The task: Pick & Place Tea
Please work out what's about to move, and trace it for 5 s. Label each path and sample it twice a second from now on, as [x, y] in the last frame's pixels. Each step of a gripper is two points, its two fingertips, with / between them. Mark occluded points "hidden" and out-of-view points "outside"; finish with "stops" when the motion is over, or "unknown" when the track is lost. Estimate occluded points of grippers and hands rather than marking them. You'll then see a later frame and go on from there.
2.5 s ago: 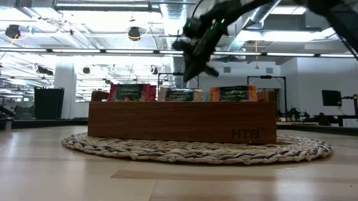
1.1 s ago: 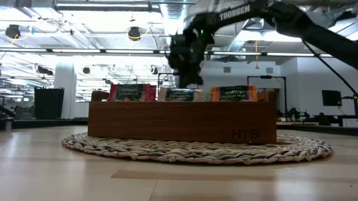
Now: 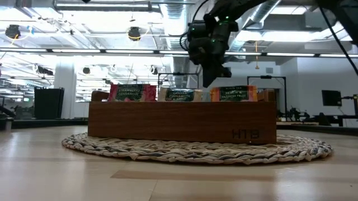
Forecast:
robot's right gripper: [204, 86]/[204, 86] [199, 108]/[212, 114] [200, 124]/[214, 129] [197, 125]/[209, 129] [206, 125]/[206, 125] [198, 104]/[199, 104] [194, 99]/[194, 100] [192, 98]/[193, 99] [189, 97]/[191, 99] [199, 105]/[207, 109] [193, 109]/[210, 120]

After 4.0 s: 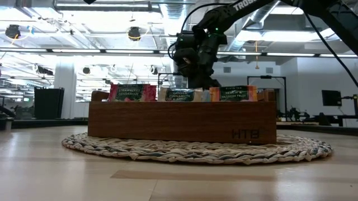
robot's right gripper: [189, 97]/[191, 99] [199, 105]/[207, 109] [193, 109]/[210, 120] [192, 111]/[206, 120] [196, 115]/[207, 122] [206, 118]/[206, 118] [214, 73]/[214, 73] [220, 20]/[220, 20] outside outside outside

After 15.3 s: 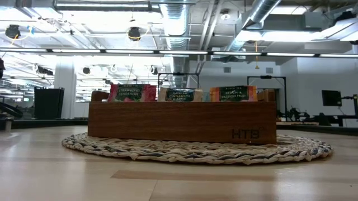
orange peach and passion fruit tea bag: hidden hidden hidden hidden hidden hidden hidden hidden hidden [213, 0] [221, 26]
robot's right gripper: outside outside outside outside outside outside outside outside outside outside [235, 20]/[235, 20]

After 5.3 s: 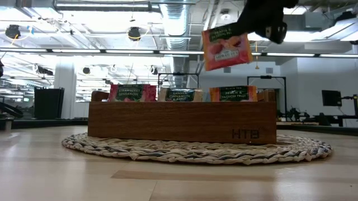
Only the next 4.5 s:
orange peach and passion fruit tea bag: [227, 46] [232, 73] [233, 87] [231, 95] [230, 107] [230, 111] stops
robot's left gripper: outside outside outside outside outside outside outside [150, 38]/[156, 27] [165, 90]/[176, 83] [171, 116]/[185, 111]
robot's right gripper: [237, 36]/[237, 36] [242, 63]/[242, 63] [244, 76]/[244, 76] [240, 81]/[240, 82] [236, 62]/[236, 70] [229, 62]/[236, 69] [204, 84]/[216, 91] [210, 28]/[220, 39] outside/[231, 5] outside

